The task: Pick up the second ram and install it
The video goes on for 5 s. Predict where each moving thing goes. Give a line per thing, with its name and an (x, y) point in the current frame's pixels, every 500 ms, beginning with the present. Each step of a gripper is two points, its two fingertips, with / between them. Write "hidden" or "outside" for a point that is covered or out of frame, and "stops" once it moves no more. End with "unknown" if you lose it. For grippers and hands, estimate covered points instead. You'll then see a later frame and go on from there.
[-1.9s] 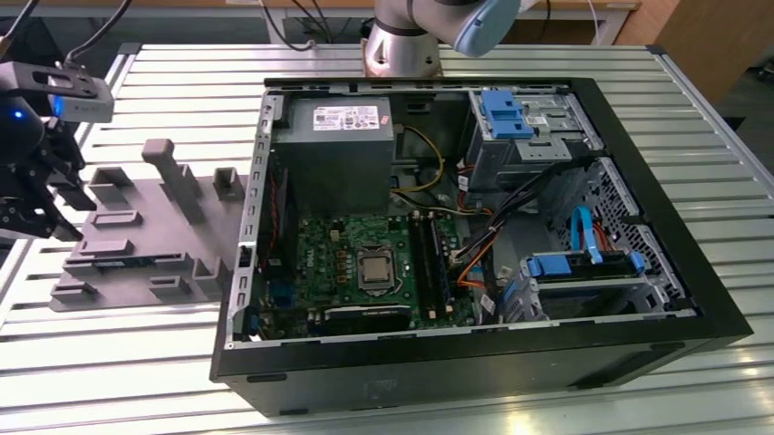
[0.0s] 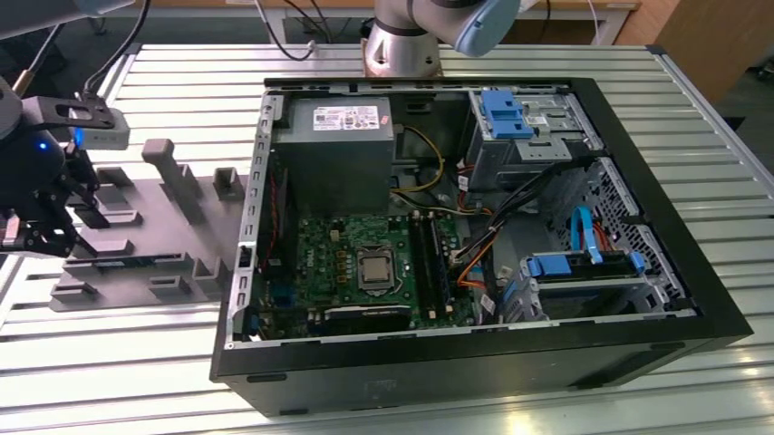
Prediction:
gripper: (103, 236)/(93, 264) (103, 237)/(93, 265) (106, 239)/(96, 267) (111, 242)/(102, 270) (115, 246)/(106, 273) (117, 248)/(108, 275) (117, 251)/(109, 273) (119, 253)/(112, 275) (122, 256)/(115, 277) (124, 261)/(119, 276) (125, 262)/(121, 277)

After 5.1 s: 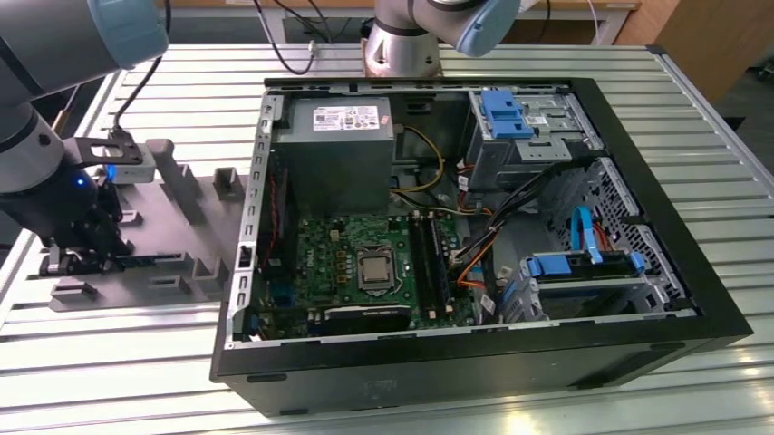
gripper: (126, 262)/(121, 277) (126, 262)/(121, 277) (126, 263)/(122, 277) (126, 265)/(123, 274) (127, 265)/(124, 274) (126, 267)/(124, 272) (126, 268)/(125, 271) (126, 268)/(125, 271) (124, 266)/(123, 269) (120, 262)/(119, 265) (116, 259)/(114, 262)

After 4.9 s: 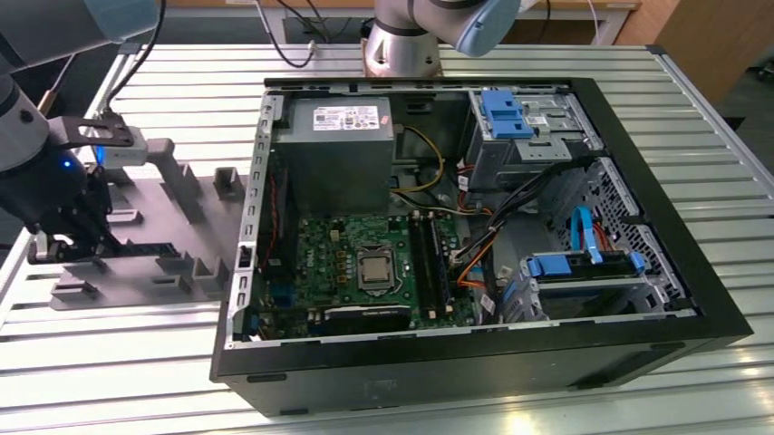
RAM stick: (115, 251) (115, 251) (114, 250) (111, 248) (109, 245) (107, 243) (105, 241) (103, 239) (101, 237) stops
gripper: (116, 259)/(115, 262) (115, 258)/(114, 261) (114, 258)/(113, 261) (113, 256)/(112, 259) (109, 253)/(108, 256) (105, 249)/(104, 252) (101, 246)/(100, 249) stops

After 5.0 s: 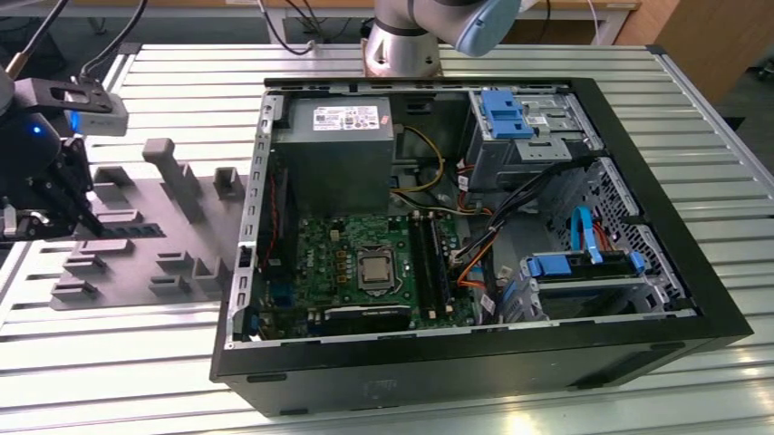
RAM stick: (97, 233) (94, 231) (92, 228) (90, 225) (88, 223) (86, 221) (84, 219) (82, 217) (81, 215) stops
gripper: (97, 242)/(96, 245) (95, 240)/(94, 243) (93, 238)/(92, 241) (91, 236)/(89, 239) (89, 234)/(87, 237) (87, 232)/(85, 235) (85, 230)/(84, 234) (83, 229)/(81, 232) (81, 227)/(79, 230) stops

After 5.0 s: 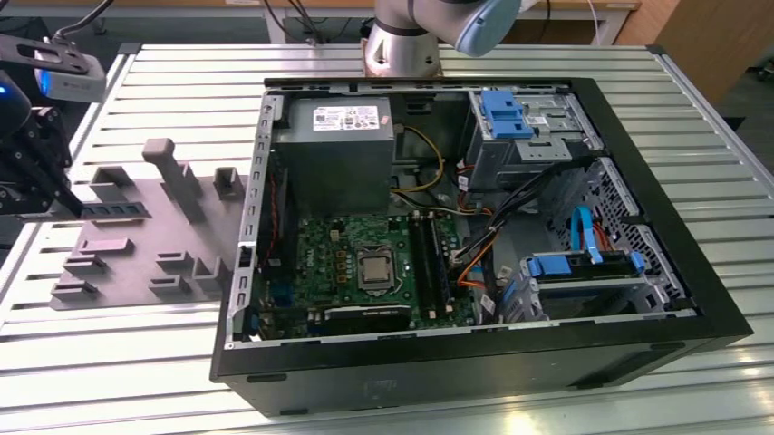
RAM stick: (77, 211) (76, 210) (74, 208) (71, 205) (69, 203) (67, 201) (65, 198) (63, 196) (61, 194) (58, 192) (56, 190)
gripper: (77, 223)/(75, 226) (75, 221)/(74, 225) (73, 220)/(72, 223) (71, 218)/(70, 221) (69, 216)/(68, 219) (67, 214)/(65, 217) (64, 212)/(63, 215) (62, 210)/(61, 213) (60, 208)/(58, 211) stops

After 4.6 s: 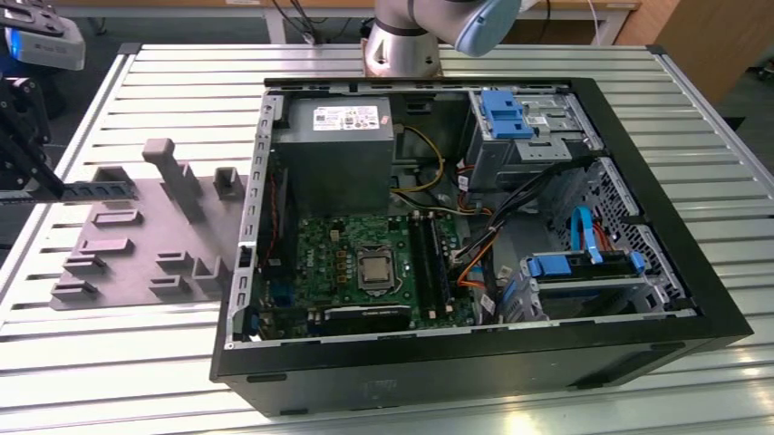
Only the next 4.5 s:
RAM stick: (58, 192) (55, 189) (53, 187) (49, 184) (45, 180) (41, 177) (38, 173) stops
gripper: (57, 205)/(56, 209) (55, 203)/(54, 207) (52, 200)/(50, 203) (49, 197)/(47, 201) (46, 194)/(44, 198) (42, 191)/(40, 195) (39, 188)/(37, 192) (35, 185)/(33, 188) stops

